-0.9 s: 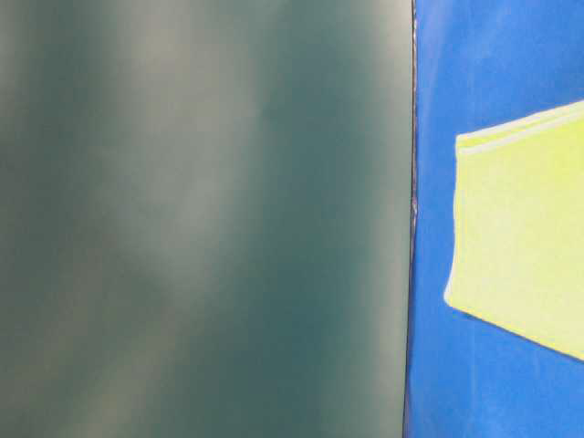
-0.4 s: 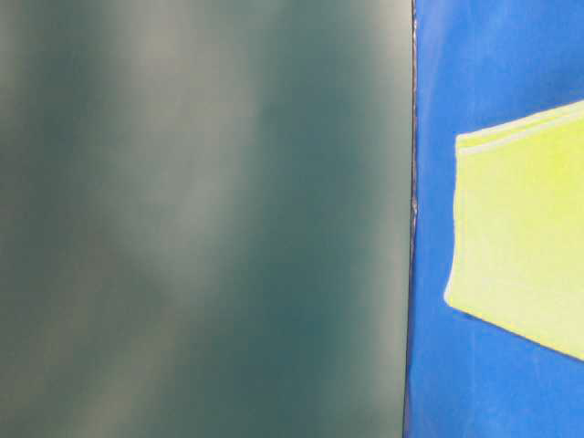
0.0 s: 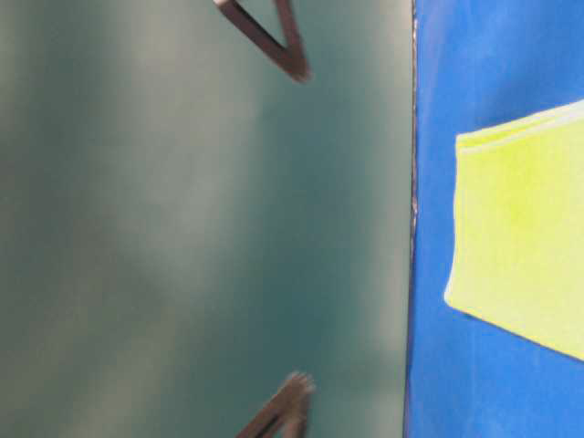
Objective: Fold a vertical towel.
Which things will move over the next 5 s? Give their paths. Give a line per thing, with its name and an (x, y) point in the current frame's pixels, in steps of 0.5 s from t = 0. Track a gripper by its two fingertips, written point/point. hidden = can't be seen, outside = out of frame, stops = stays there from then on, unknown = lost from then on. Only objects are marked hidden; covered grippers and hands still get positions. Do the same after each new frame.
yellow towel: (527, 226) (527, 226) (527, 226) (526, 226) (524, 225) (516, 217) (497, 209) (482, 205) (510, 201) (538, 198) (538, 197)
left gripper: (297, 374)/(310, 380) (379, 321)/(390, 325) (461, 268)/(471, 271) (456, 267)/(464, 271) (453, 276)/(461, 279) (426, 271)/(435, 274) (382, 266)/(391, 269) (365, 275)/(375, 278) (447, 292)/(459, 297) (528, 288)/(541, 294) (557, 298)/(571, 321)
right gripper: (300, 80)/(309, 77) (383, 119)/(391, 115) (465, 159)/(472, 153) (461, 155)/(468, 151) (455, 158)/(462, 153) (427, 162)/(434, 157) (382, 156)/(389, 151) (360, 135)/(369, 129) (430, 119)/(440, 112) (497, 112)/(507, 104) (533, 92)/(555, 76)

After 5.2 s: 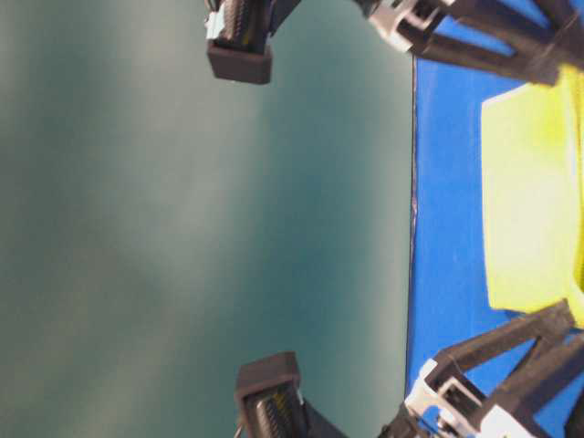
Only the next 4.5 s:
left gripper: (568, 307)/(582, 341) (421, 339)/(454, 370) outside outside outside outside outside outside outside outside
right gripper: (552, 80)/(582, 59) (452, 77)/(480, 57) outside outside outside outside outside outside outside outside

